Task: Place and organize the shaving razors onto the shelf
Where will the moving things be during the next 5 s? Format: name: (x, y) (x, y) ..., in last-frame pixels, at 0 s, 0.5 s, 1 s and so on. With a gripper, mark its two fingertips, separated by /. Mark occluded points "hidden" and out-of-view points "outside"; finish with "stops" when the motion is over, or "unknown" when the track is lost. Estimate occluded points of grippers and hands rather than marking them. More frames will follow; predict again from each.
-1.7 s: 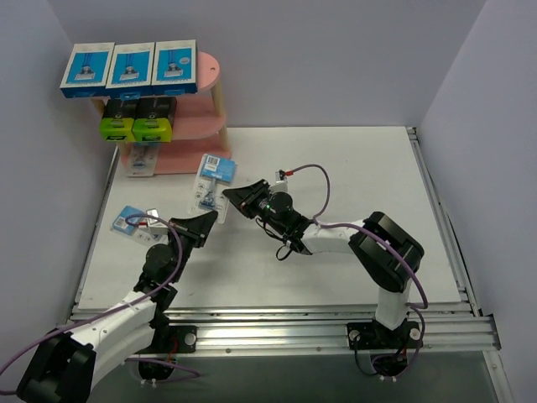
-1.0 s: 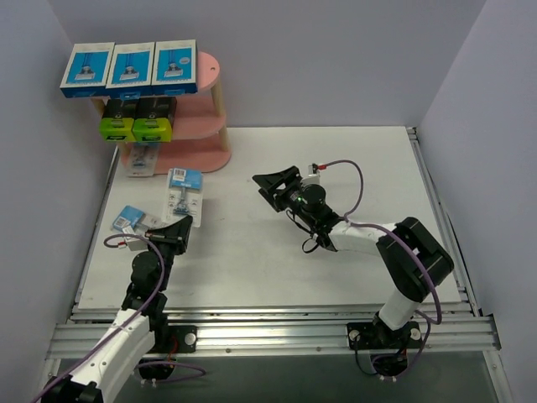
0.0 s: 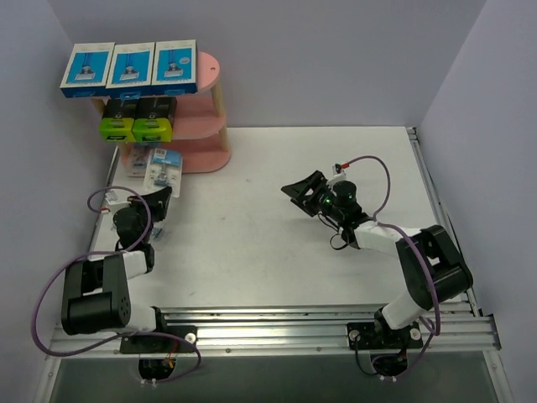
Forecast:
razor blister pack with blue label: (164, 172) (167, 169) (169, 165) (169, 159) (171, 158) (171, 160) (171, 161) (171, 161) (172, 160) (173, 157) (174, 154)
robot's left gripper: (169, 188)/(169, 188) (173, 181)/(173, 181) (173, 179)/(173, 179) (172, 174)/(172, 171) (174, 174)/(175, 171) (175, 180)/(176, 172) (174, 187)/(178, 172) (170, 187)/(177, 173) (172, 182)/(178, 169) (173, 178)/(179, 165) (174, 175)/(180, 162)
robot's right gripper: (283, 188)/(292, 198) (292, 189)/(301, 199) (297, 192)/(304, 202) stops

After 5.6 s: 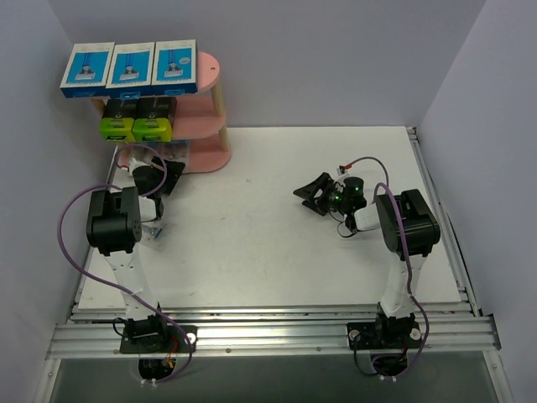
razor blister pack with blue label: (143, 228) (143, 228) (143, 228) (143, 228) (143, 228) (143, 228) (148, 227) (156, 225) (200, 232) (242, 239) (248, 244)
robot's left gripper: (175, 178)/(183, 164) (174, 189)/(184, 172) (152, 184)/(168, 168) (137, 216)/(137, 215) (144, 227)/(144, 227) (136, 230)/(142, 223) (135, 233)/(144, 222) (152, 225)/(155, 222) (197, 227)/(200, 226) (237, 234)/(248, 238) (221, 223)/(248, 229)
robot's right gripper: (295, 193)/(304, 202) (296, 196)/(305, 206) (283, 211)/(293, 218) (275, 220)/(286, 226) (276, 224)/(286, 230) (273, 223)/(282, 229) (274, 223)/(283, 229) (278, 227)/(287, 232) (294, 219)/(304, 225) (307, 219)/(325, 228) (313, 217)/(336, 230)

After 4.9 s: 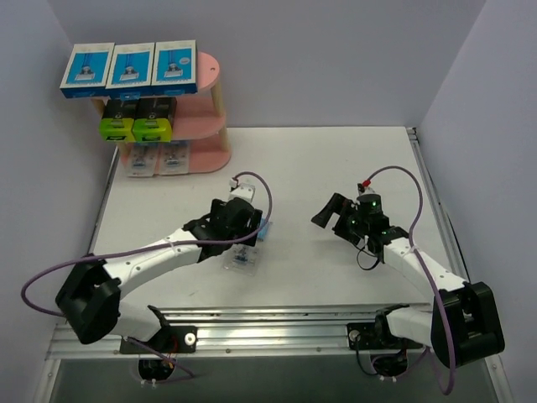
robot's left gripper: (224, 225)/(250, 232) (209, 224)/(233, 224) (223, 227)/(226, 227) (216, 227)/(241, 232) (231, 234)/(233, 234) (235, 236)/(235, 236) (239, 244)/(250, 248) (245, 239)/(245, 239) (237, 237)/(250, 242) (241, 242)/(248, 246) (247, 242)/(247, 242)
robot's right gripper: (313, 219)/(336, 231) (316, 214)/(338, 228) (314, 214)/(334, 227) (303, 217)/(325, 228) (303, 217)/(325, 228) (303, 218)/(324, 228) (302, 221)/(323, 230) (300, 224)/(322, 233) stops

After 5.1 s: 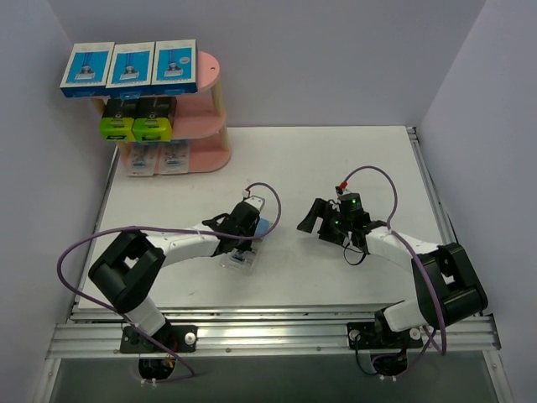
razor blister pack with blue label: (247, 243) (241, 240) (237, 236) (237, 239) (234, 238) (240, 233) (247, 218) (237, 201) (230, 194) (219, 195) (216, 196)
robot's left gripper: (246, 242)/(247, 242) (243, 231)/(243, 231) (236, 235)/(236, 235) (236, 236)/(236, 236) (232, 236)/(234, 237) (226, 236)/(240, 237) (212, 235)/(225, 233) (209, 235)/(217, 228) (211, 230)/(217, 223) (213, 227)/(217, 221) (212, 223)/(213, 222)
robot's right gripper: (298, 227)/(319, 236) (280, 229)/(297, 236) (251, 227)/(266, 231) (239, 224)/(251, 227) (241, 223)/(246, 224) (244, 220)/(249, 222) (260, 205)/(265, 208) (245, 184)/(249, 187) (241, 180)/(244, 184) (229, 182)/(232, 186) (226, 183)/(229, 187)

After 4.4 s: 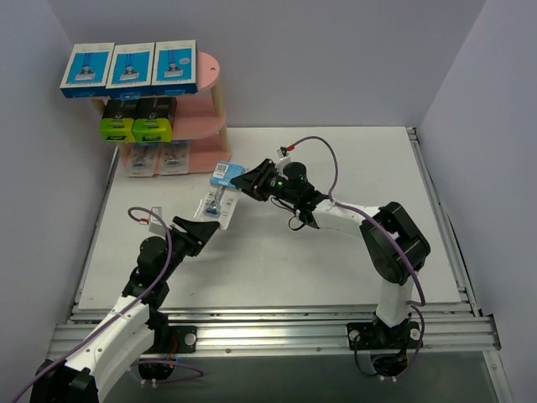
razor blister pack with blue label: (220, 195) (216, 196) (211, 196) (210, 198) (210, 199) (208, 195) (205, 192) (202, 187) (196, 171) (195, 169) (197, 164)
robot's left gripper: (213, 229)/(217, 222) (213, 225)/(214, 222) (210, 223)/(211, 221) (209, 223)/(210, 222) (208, 223)/(208, 222) (205, 222)/(205, 222) (203, 220)/(203, 219) (200, 202)/(201, 201) (196, 188)/(197, 187) (197, 184)/(197, 183) (200, 179)/(200, 178)
robot's right gripper: (231, 181)/(234, 185) (226, 183)/(229, 187) (222, 183)/(224, 187) (222, 182)/(224, 186) (224, 178)/(230, 188) (229, 174)/(236, 186) (254, 177)/(261, 190) (279, 177)/(286, 189) (284, 178)/(291, 190) stops

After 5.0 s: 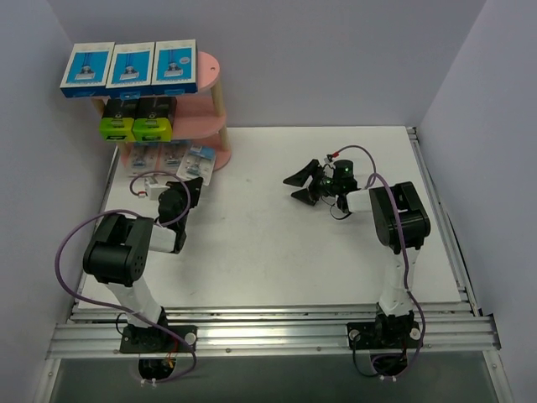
razor blister pack with blue label: (197, 165) (198, 161) (200, 158) (202, 156) (203, 155) stops
robot's left gripper: (199, 179)/(200, 178) (201, 176)/(201, 175) (204, 175)/(205, 174) (206, 172)/(207, 171) (208, 174)/(209, 172) (209, 174)/(210, 171) (209, 174)/(211, 170) (208, 175)/(211, 169) (206, 178)/(215, 162) (198, 185)/(208, 169) (177, 166)/(197, 152)
robot's right gripper: (284, 182)/(292, 194) (287, 180)/(294, 192) (289, 178)/(295, 190) (290, 177)/(296, 190) (291, 180)/(297, 193) (291, 180)/(297, 193) (292, 181)/(298, 194) (293, 181)/(298, 193) (293, 181)/(298, 193) (292, 181)/(299, 194) (294, 183)/(304, 194)

